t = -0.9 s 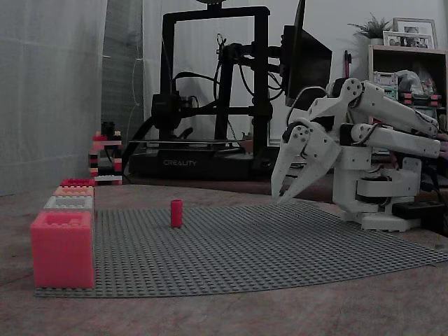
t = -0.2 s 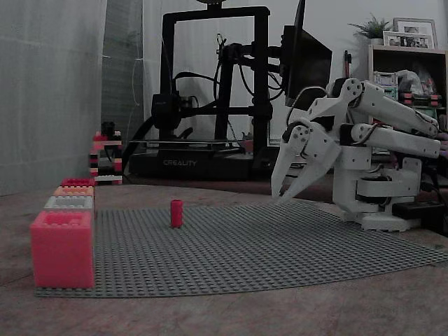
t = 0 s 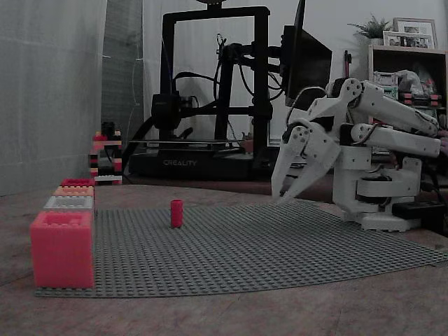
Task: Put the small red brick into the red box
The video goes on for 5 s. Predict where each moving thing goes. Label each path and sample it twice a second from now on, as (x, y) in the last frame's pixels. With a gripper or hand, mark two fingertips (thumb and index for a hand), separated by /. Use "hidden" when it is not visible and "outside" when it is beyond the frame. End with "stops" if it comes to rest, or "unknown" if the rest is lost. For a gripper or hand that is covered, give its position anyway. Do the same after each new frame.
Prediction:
small red brick: (176, 213) (176, 213) (176, 213) (176, 213) (174, 213) (175, 213) (138, 174) (90, 149) (82, 160) hidden hidden
human hand on the left: outside (388, 129)/(382, 132) (372, 129)/(367, 130) (370, 133)/(365, 135) (368, 137)/(363, 140) (368, 138)/(363, 141) (367, 122)/(362, 120) outside outside outside (400, 132)/(393, 129)
human hand on the right: (440, 149)/(438, 137) (426, 124)/(427, 112) (410, 116)/(412, 102) (407, 115)/(408, 102) (405, 115)/(404, 102) (403, 116)/(402, 103) (401, 115)/(399, 104) (392, 118)/(391, 108) (391, 122)/(389, 112) (411, 126)/(408, 115) (431, 129)/(428, 119)
gripper: (277, 202)/(277, 202) (251, 179)/(243, 175) (202, 182)/(190, 178) (189, 201)/(178, 199) (181, 205)/(171, 203) (180, 211)/(173, 209) (144, 175)/(140, 172) (94, 151)/(91, 147) (86, 163)/(84, 160) (86, 169)/(81, 161) (149, 134)/(149, 134)

